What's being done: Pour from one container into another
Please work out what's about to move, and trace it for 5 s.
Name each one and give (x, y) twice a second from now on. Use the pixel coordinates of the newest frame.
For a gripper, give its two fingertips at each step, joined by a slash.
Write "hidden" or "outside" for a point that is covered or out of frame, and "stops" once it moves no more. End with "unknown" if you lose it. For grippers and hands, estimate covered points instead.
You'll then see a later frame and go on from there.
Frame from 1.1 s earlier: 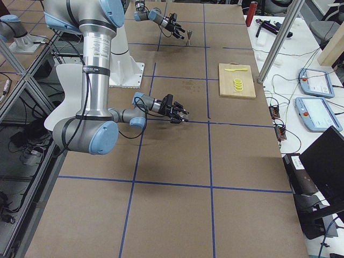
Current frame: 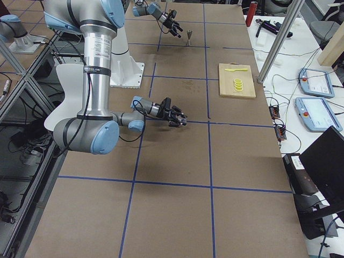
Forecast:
robot's left gripper: (183, 33)/(181, 39) (183, 33)/(181, 39) (183, 33)/(181, 39) (183, 33)/(181, 39) (182, 34)/(179, 40) (180, 35)/(177, 41) (176, 33)/(173, 38) (170, 32)/(167, 37) (167, 30)/(163, 35) (167, 24)/(163, 29) (176, 18)/(171, 24)
robot's right gripper: (187, 119)/(186, 125) (186, 120)/(186, 127) (186, 119)/(185, 128) (185, 118)/(184, 129) (182, 115)/(181, 127) (175, 114)/(174, 126) (164, 114)/(164, 126) (155, 114)/(155, 126) (152, 112)/(151, 123) (155, 112)/(155, 123) (162, 112)/(164, 123)

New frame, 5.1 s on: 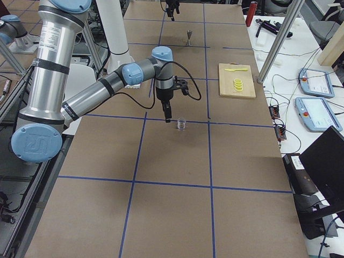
robot's left gripper: (178, 17)/(173, 23) (190, 11)/(185, 18) (204, 1)/(199, 8) outside outside outside/(198, 0) stops
robot's right gripper: (164, 111)/(167, 123) (175, 114)/(179, 127) (181, 131)/(186, 148) (182, 148)/(184, 167) (186, 155)/(187, 174) (195, 161)/(195, 180) (197, 160)/(196, 180) (197, 163)/(196, 182) (197, 165)/(196, 184) stops

